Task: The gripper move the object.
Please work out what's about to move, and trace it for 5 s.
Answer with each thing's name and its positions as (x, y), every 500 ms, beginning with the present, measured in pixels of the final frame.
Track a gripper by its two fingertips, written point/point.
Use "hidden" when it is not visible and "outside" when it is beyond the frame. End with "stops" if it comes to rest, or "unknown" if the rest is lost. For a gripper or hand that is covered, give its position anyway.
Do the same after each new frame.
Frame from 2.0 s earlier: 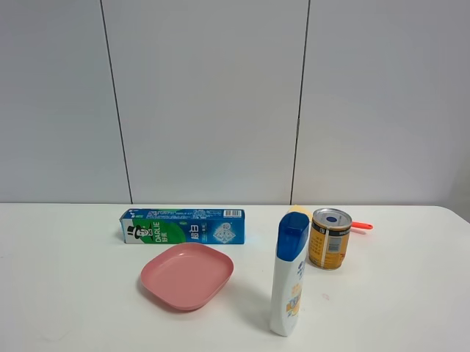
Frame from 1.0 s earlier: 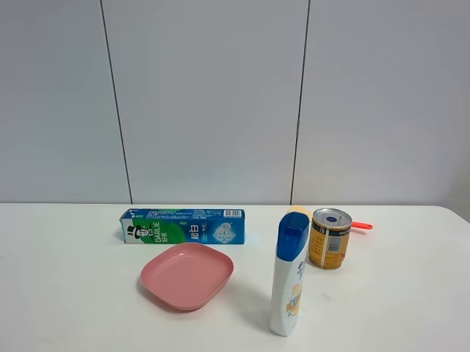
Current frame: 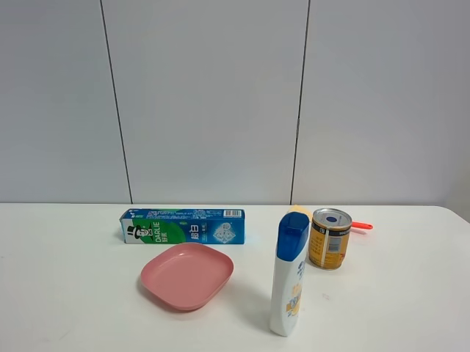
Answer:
orange drink can: (330, 238) (330, 238) (330, 238) (330, 238) (330, 238) (330, 238) (330, 238) (330, 238) (330, 239) (323, 219) (273, 107)
black robot gripper: outside outside outside outside (346, 167)/(410, 168) (319, 202)/(376, 199) (315, 216)/(367, 213) (312, 231)/(358, 227) (310, 244)/(351, 239) (304, 223)/(343, 217) (251, 112)/(294, 104)

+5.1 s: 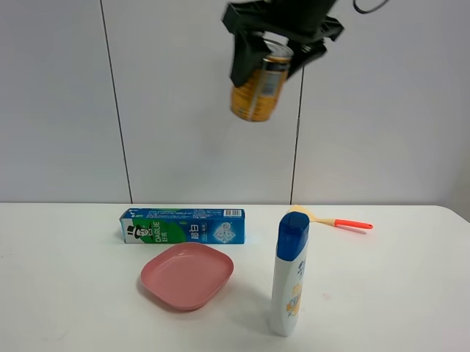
orange drink can: (261, 81) (148, 123) (128, 189) (97, 223) (102, 258) (103, 266) stops
black robot gripper: (238, 85)/(283, 77) (122, 133)/(170, 121) (107, 200)/(149, 183) (75, 237)/(119, 212) (83, 274)/(124, 245) (84, 280)/(124, 251) (77, 266)/(121, 236) (54, 202)/(118, 172) outside (290, 47)/(361, 40) outside

